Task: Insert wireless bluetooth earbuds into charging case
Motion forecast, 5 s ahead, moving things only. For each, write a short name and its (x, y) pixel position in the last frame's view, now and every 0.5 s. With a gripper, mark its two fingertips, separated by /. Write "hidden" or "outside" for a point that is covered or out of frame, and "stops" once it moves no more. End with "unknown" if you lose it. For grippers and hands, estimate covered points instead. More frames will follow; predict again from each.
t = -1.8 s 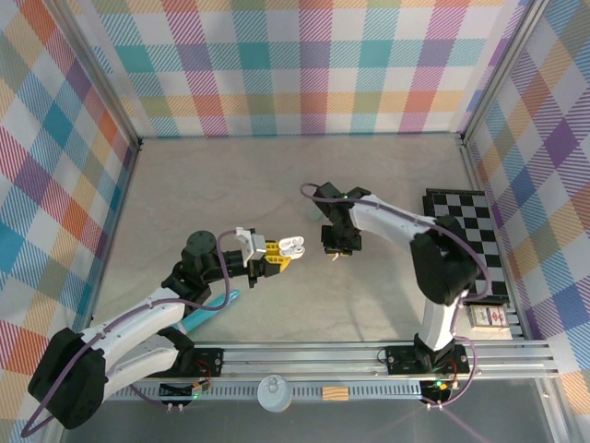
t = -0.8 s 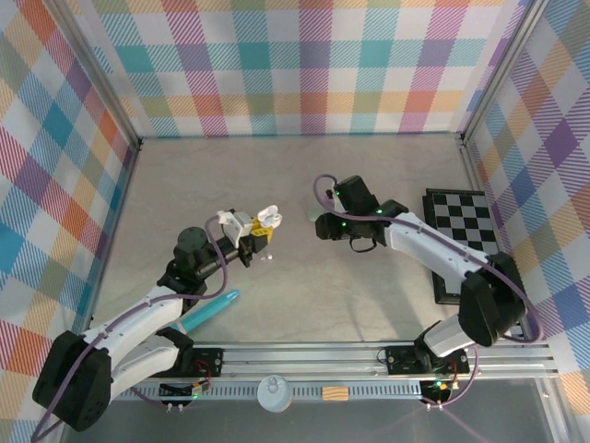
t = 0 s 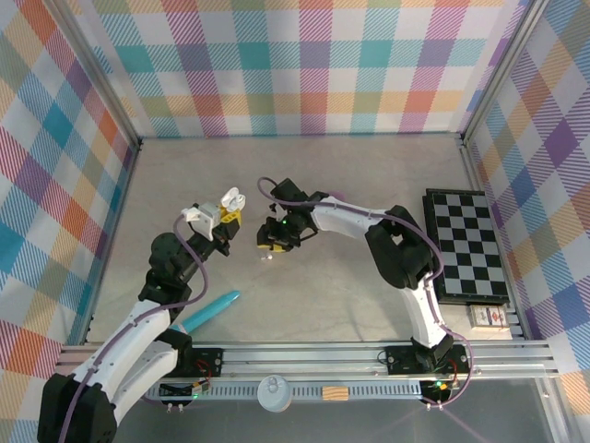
white charging case: (232, 201) (232, 203) (232, 205) (232, 206) (240, 210) (242, 212) (242, 212) (243, 213) (256, 223) (276, 237) (288, 241)
white wireless earbud: (267, 257) (275, 265) (283, 274) (301, 286) (312, 292) (313, 293) (313, 293) (313, 290) (319, 270) (316, 245) (314, 253)
robot's left gripper: (233, 208)/(237, 210) (232, 212)/(236, 215) (233, 213)/(237, 216) (233, 213)/(237, 216) (239, 216)/(243, 219) (242, 220)/(246, 223) (242, 219)/(246, 222) (243, 220)/(246, 223) (254, 229)/(257, 232) (275, 245)/(278, 249) (290, 248)/(291, 253)
robot's right gripper: (262, 242)/(273, 244) (257, 240)/(265, 241) (259, 258)/(267, 259) (292, 280)/(301, 280) (314, 272)/(329, 275) (309, 282)/(321, 285) (310, 286)/(320, 289) (313, 286)/(320, 288) (319, 262)/(327, 264) (318, 234)/(326, 234) (307, 231)/(315, 232)

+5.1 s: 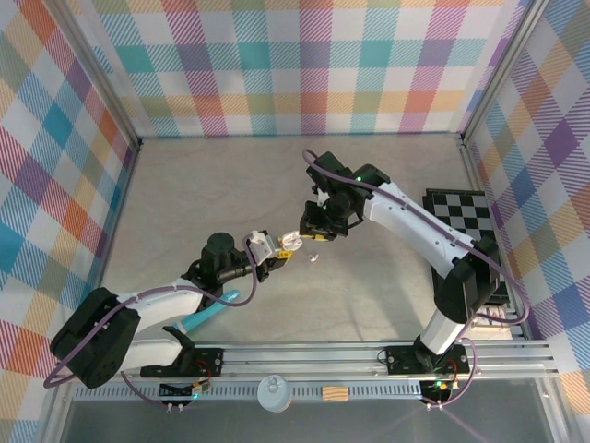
white charging case: (290, 242) (275, 234) (261, 233) (265, 235) (265, 235) (265, 235) (265, 235) (265, 235) (265, 236) (269, 236) (285, 230)
white wireless earbud: (313, 257) (313, 257) (313, 257) (314, 261) (312, 262) (312, 262) (312, 262) (312, 261) (312, 261) (316, 246) (318, 218)
robot's left gripper: (290, 247)/(292, 251) (274, 238)/(277, 242) (260, 237)/(263, 241) (263, 241)/(266, 244) (264, 241)/(267, 245) (264, 241)/(267, 244) (264, 241)/(267, 244) (263, 240)/(266, 244) (263, 241)/(266, 245) (266, 242)/(269, 246) (282, 236)/(285, 240)
robot's right gripper: (307, 231)/(315, 232) (323, 235)/(336, 237) (312, 236)/(315, 237) (316, 251)/(319, 252) (317, 254)/(323, 255) (301, 246)/(314, 245) (306, 258)/(317, 253) (309, 259)/(317, 256) (310, 259)/(316, 256) (314, 243)/(320, 241) (317, 208)/(324, 207)

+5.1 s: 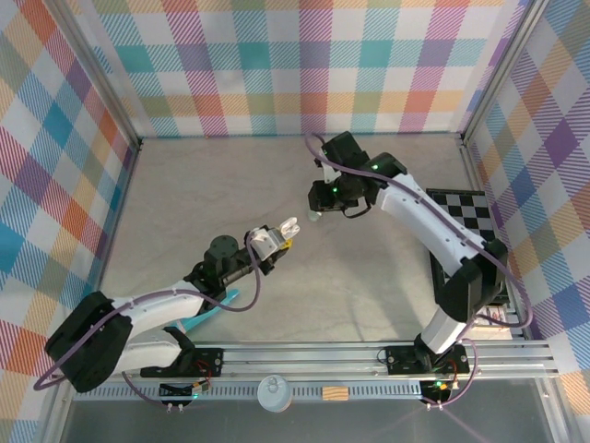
white charging case: (289, 229) (311, 214) (310, 210) (310, 206) (310, 199) (311, 196) (311, 192) (312, 189) (314, 191) (316, 195) (316, 199)
robot's left gripper: (288, 235)/(290, 239) (310, 220)/(313, 223) (313, 210)/(317, 213) (313, 208)/(317, 211) (314, 204)/(317, 207) (315, 203)/(319, 206) (315, 199)/(318, 202) (314, 195)/(318, 197) (315, 195)/(319, 198) (315, 194)/(319, 196) (320, 206)/(323, 209)
robot's right gripper: (317, 200)/(324, 199) (312, 190)/(319, 190) (310, 193)/(317, 192) (309, 191)/(316, 191) (312, 187)/(318, 187) (311, 183)/(317, 183) (311, 182)/(317, 182) (312, 182)/(317, 182) (314, 183)/(324, 183) (316, 181)/(333, 180) (314, 159)/(345, 158)

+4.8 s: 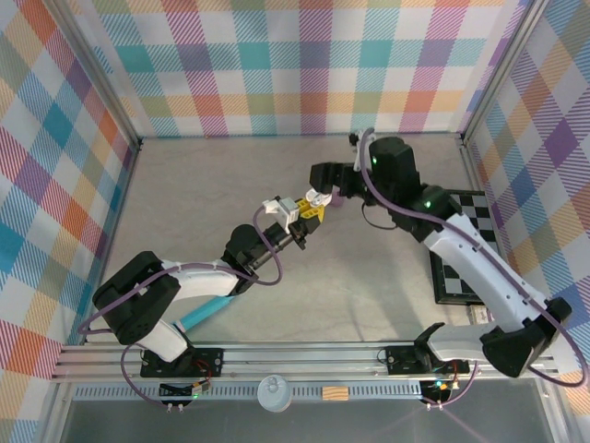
white charging case: (318, 197) (314, 201) (310, 205) (306, 209) (309, 221) (313, 227) (318, 237) (322, 242) stops
robot's left gripper: (319, 202)/(322, 205) (319, 205)/(322, 209) (318, 206)/(321, 210) (303, 211)/(305, 215) (306, 231)/(306, 236) (308, 223)/(309, 234) (282, 216)/(296, 250) (281, 235)/(292, 268) (270, 228)/(286, 258) (204, 217)/(236, 228) (193, 222)/(224, 225)
robot's right gripper: (318, 166)/(348, 165) (311, 183)/(342, 181) (322, 199)/(352, 196) (320, 225)/(337, 199) (315, 231)/(318, 212) (315, 229)/(316, 221) (322, 231)/(325, 227) (322, 243)/(327, 242) (328, 231)/(348, 227) (383, 212)/(415, 210) (395, 212)/(426, 212)

